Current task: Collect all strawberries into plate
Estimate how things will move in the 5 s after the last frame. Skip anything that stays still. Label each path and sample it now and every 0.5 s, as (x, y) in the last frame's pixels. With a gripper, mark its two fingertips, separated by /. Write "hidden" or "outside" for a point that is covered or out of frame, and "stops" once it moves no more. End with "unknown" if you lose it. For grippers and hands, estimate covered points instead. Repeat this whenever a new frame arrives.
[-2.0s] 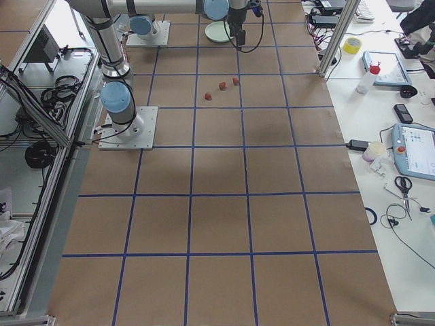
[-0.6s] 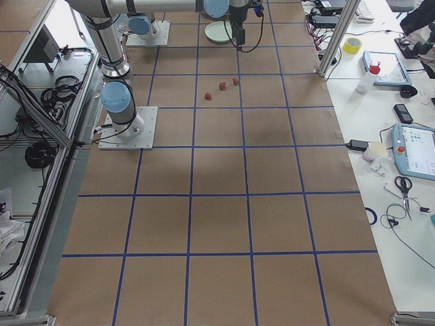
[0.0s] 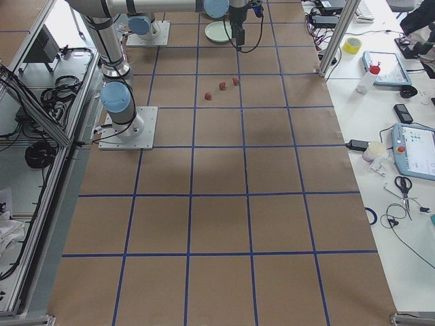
red strawberry: (236, 81) (236, 81) (236, 81) (236, 81) (236, 81) (236, 81) (235, 78) (231, 72) (228, 66) hidden hidden
robot's right gripper: (234, 38)/(239, 50) (235, 38)/(239, 51) (237, 47)/(240, 60) (239, 64)/(241, 76) (237, 73)/(239, 85) (235, 77)/(236, 85) (235, 74)/(235, 78) (227, 62)/(229, 66) (226, 60)/(228, 68) (229, 61)/(232, 73) (224, 76)/(226, 87)

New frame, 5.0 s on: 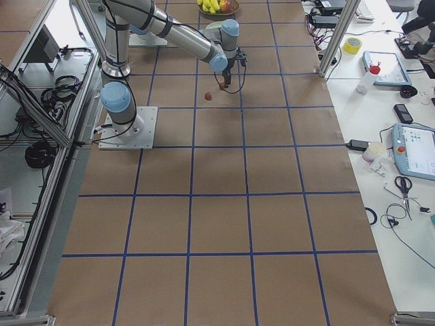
red strawberry: (222, 86) (222, 86) (222, 78) (221, 68) (221, 59) stops
robot's right gripper: (224, 76)/(226, 87) (221, 83)/(222, 90) (222, 73)/(223, 77) (217, 59)/(218, 63) (219, 56)/(221, 60) (217, 54)/(221, 63) (219, 54)/(222, 66) (216, 73)/(218, 85) (210, 85)/(211, 96) (208, 89)/(208, 99) (208, 93)/(208, 97)

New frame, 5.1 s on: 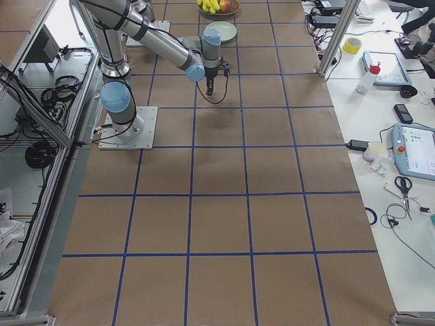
red strawberry: (209, 94) (211, 84) (213, 74) (215, 65) stops
robot's right gripper: (209, 91)/(209, 95) (214, 70)/(215, 75) (215, 61)/(216, 65) (215, 59)/(217, 66) (219, 50)/(222, 62) (232, 38)/(235, 51) (240, 28)/(244, 41) (243, 31)/(247, 44) stops

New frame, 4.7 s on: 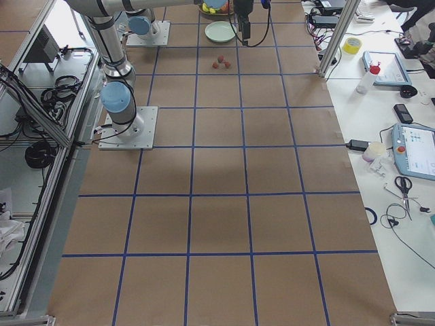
robot's left gripper: outside outside outside outside outside (224, 0)/(224, 8) (221, 25)/(222, 33) (215, 42)/(218, 50) (216, 50)/(220, 57) (217, 54)/(221, 60) (218, 57)/(220, 60)

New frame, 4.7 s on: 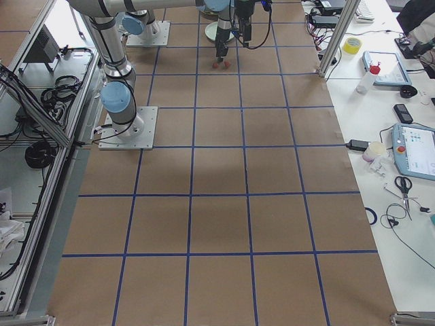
red strawberry: (221, 59) (225, 47) (229, 36) (232, 26) (227, 28) (224, 29) hidden hidden hidden hidden hidden
robot's left gripper: (217, 55)/(221, 60) (221, 55)/(223, 58) (230, 37)/(232, 40) (230, 22)/(231, 25) (220, 22)/(222, 25) (220, 18)/(224, 27) (231, 24)/(236, 32) (231, 42)/(235, 49) (229, 55)/(232, 62) (226, 62)/(228, 67) (228, 62)/(229, 65)

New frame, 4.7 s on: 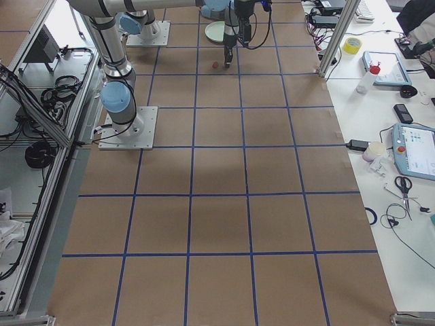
red strawberry: (227, 65) (228, 53) (229, 41) (229, 31) (218, 30) (212, 30) stops
red strawberry: (215, 65) (215, 65) (215, 65) (215, 65) (215, 65) (215, 65) (215, 65) (215, 65) (215, 65) (220, 58) (226, 43)
robot's left gripper: (226, 64)/(227, 66) (231, 57)/(232, 60) (234, 34)/(235, 37) (225, 23)/(227, 26) (220, 22)/(222, 27) (223, 18)/(227, 26) (225, 31)/(230, 39) (218, 51)/(222, 59) (213, 60)/(217, 67) (217, 60)/(218, 63) (227, 38)/(229, 41)

